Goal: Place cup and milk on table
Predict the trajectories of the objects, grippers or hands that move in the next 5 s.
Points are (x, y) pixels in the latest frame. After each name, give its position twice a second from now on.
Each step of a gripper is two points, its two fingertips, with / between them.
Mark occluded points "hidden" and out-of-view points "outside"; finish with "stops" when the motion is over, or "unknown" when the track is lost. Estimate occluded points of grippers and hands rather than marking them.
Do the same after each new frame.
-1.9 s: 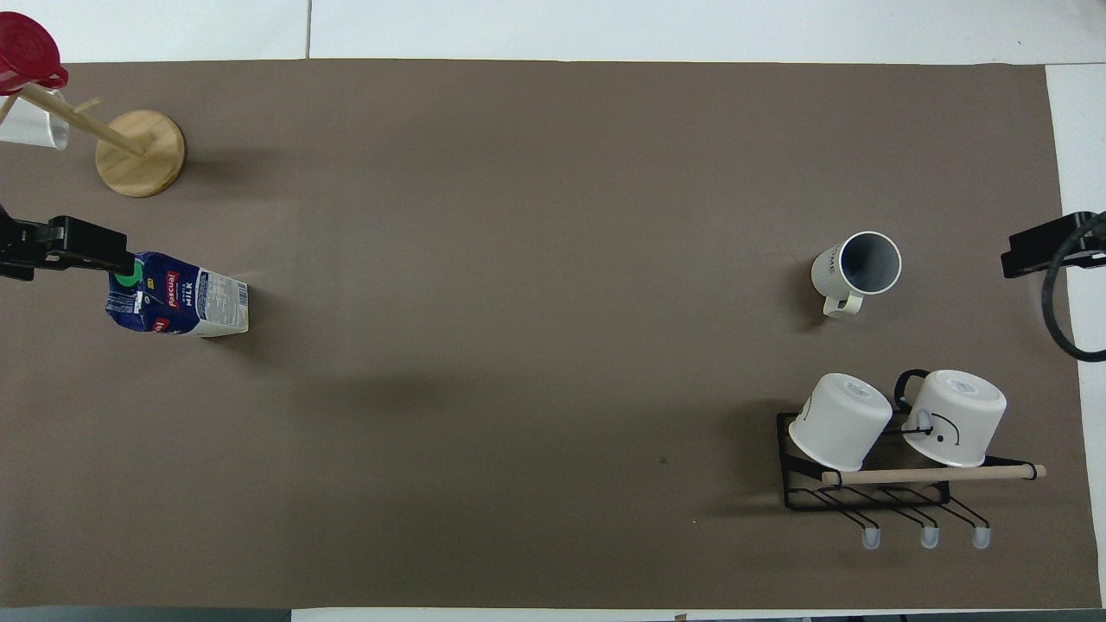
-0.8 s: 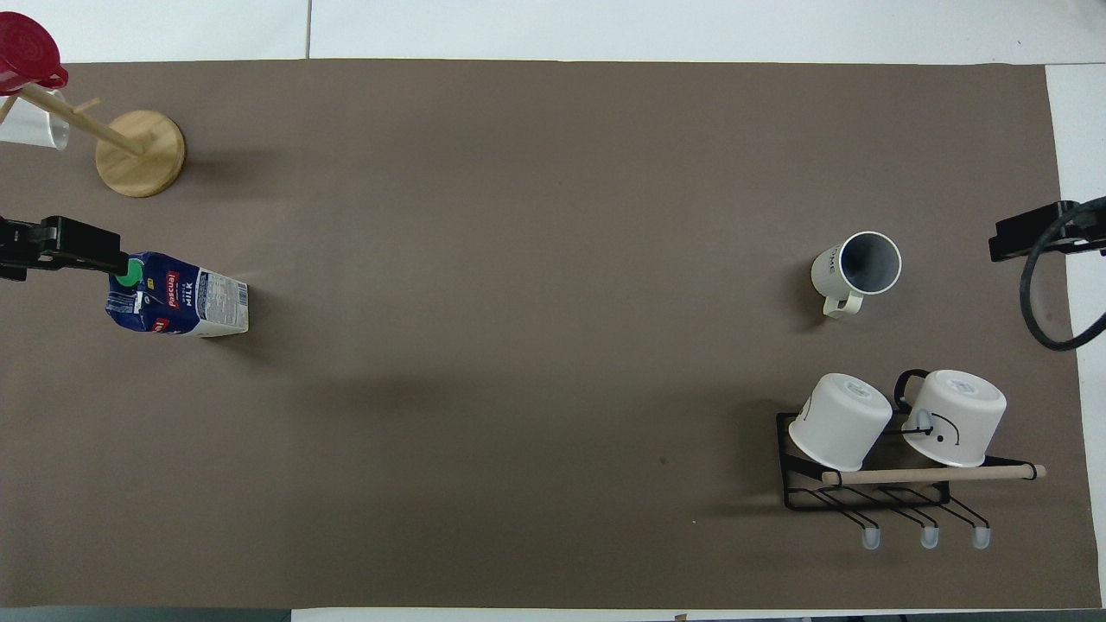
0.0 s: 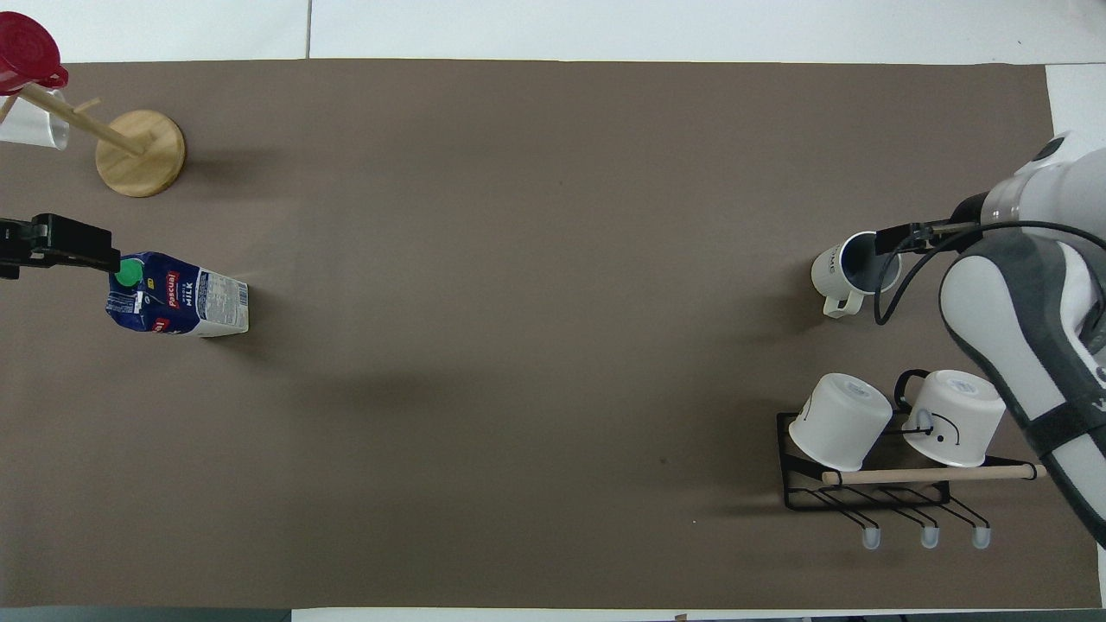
white mug with dark interior: (855, 271) (855, 271) (855, 270) (850, 247) (760, 237) (624, 264) (615, 270) stops
blue milk carton with green cap: (178, 295) (178, 295) (178, 295) (178, 295) (178, 295) (178, 295) (174, 290) (163, 272) (276, 268) (449, 268) hidden
robot's left gripper: (107, 259)/(12, 267) (145, 258)/(58, 265) (158, 269)/(79, 279) (174, 272)/(99, 282) (179, 268)/(106, 278) (171, 269)/(98, 280) (165, 263)/(110, 271) (141, 248)/(108, 252) (257, 239)/(225, 246) (446, 239)/(415, 249) (523, 251)/(493, 260)
robot's right gripper: (951, 242)/(884, 247) (934, 255)/(871, 260) (899, 260)/(884, 261) (899, 239)/(896, 239) (789, 227)/(786, 228) (656, 261)/(654, 262) (649, 267)/(647, 267) (648, 265)/(642, 266) (728, 237)/(666, 234) (922, 224)/(835, 214) (1085, 286)/(988, 277)

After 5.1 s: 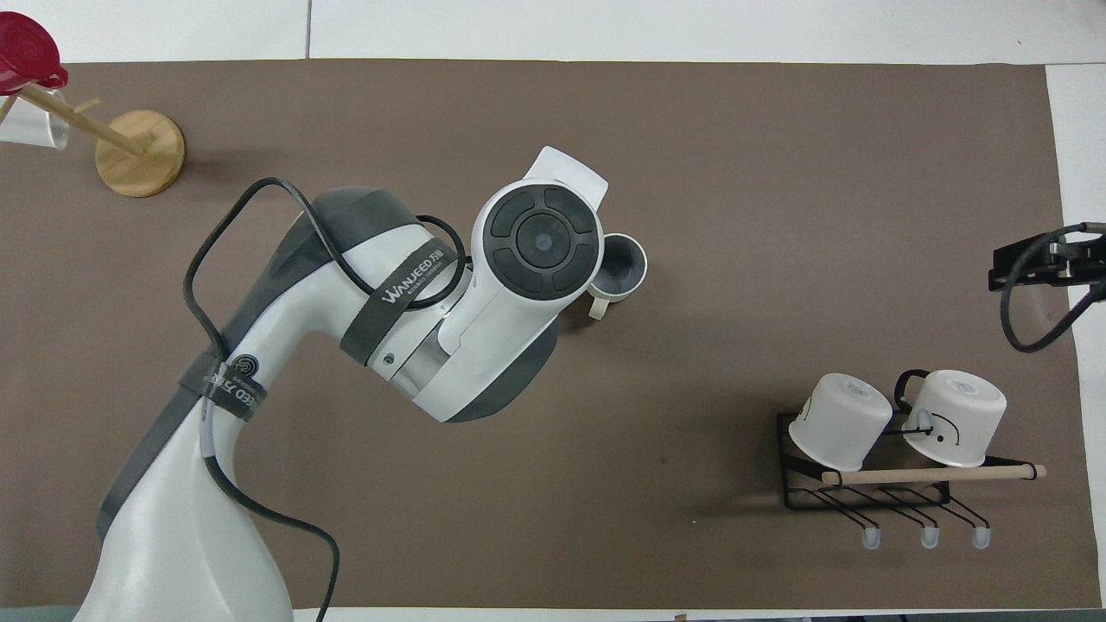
robot's left gripper: (531, 251)/(500, 259) (549, 253)/(518, 260) (552, 259)/(522, 266) (559, 260)/(517, 270) (548, 232)/(472, 254) (380, 220)/(296, 237) (215, 223)/(126, 231) (134, 235)/(37, 243) (104, 241)/(5, 247) (121, 252)/(24, 258) (121, 254)/(24, 261)
robot's right gripper: (1104, 289)/(1006, 279) outside/(1061, 262) outside/(1033, 235) outside/(1000, 236) outside/(1001, 236) outside/(1004, 236) outside/(1008, 249) stops

